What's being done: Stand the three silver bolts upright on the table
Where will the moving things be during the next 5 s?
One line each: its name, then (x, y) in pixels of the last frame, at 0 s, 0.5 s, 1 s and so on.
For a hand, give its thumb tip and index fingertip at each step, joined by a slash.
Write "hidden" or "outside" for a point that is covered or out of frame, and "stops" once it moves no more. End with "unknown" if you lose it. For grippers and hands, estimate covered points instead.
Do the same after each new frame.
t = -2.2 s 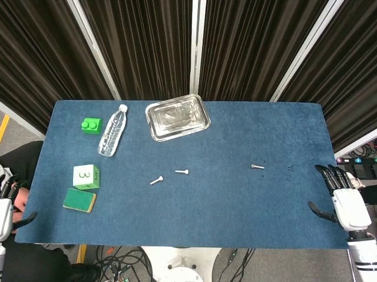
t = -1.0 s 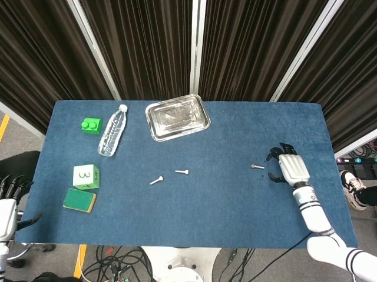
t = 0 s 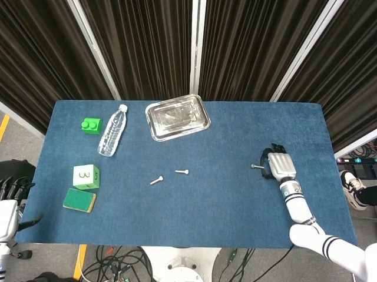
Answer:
silver bolt: (257, 167) (258, 167) (264, 162) (264, 161) hidden hidden hidden (264, 161) stops
silver bolt: (182, 172) (182, 172) (182, 172) (182, 172) (182, 172) (182, 172) (182, 172) (182, 172) (182, 172) (182, 170) (191, 163)
right robot hand: (262, 170)/(262, 164) (264, 169)/(262, 163) (267, 165)/(265, 158) (266, 163)/(264, 156) (265, 166)/(260, 155) (255, 171)/(247, 153) (218, 171)/(211, 158) (187, 174)/(181, 165) (181, 175)/(177, 169) (182, 174)/(178, 168) (190, 167)/(187, 161)

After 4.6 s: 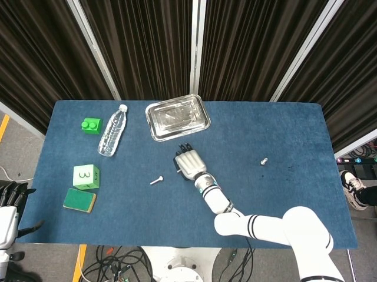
silver bolt: (183, 169) (193, 162) (197, 160) (199, 160) stops
left robot hand: (43, 221)/(36, 190) (45, 221)/(38, 190) (45, 221)/(38, 190) (46, 221)/(39, 190) (47, 218)/(41, 187) (75, 205)/(74, 176) (123, 186)/(127, 166) (145, 190)/(149, 174) (153, 186)/(155, 177) stops
right robot hand: (182, 173)/(178, 168) (192, 165)/(190, 160) (197, 164)/(194, 158) (200, 162)/(198, 156) (204, 159)/(198, 146) (245, 161)/(239, 141) (303, 169)/(301, 144) (315, 174)/(313, 149) (318, 176)/(318, 150) (320, 176)/(320, 151) (322, 176)/(323, 151)

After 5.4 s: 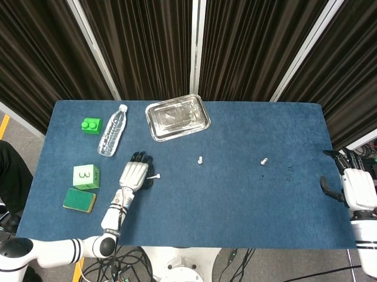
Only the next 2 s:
silver bolt: (154, 177) (148, 174) stops
left robot hand: (151, 182)/(152, 175) (146, 178)/(148, 171) (144, 175)/(146, 168) stops

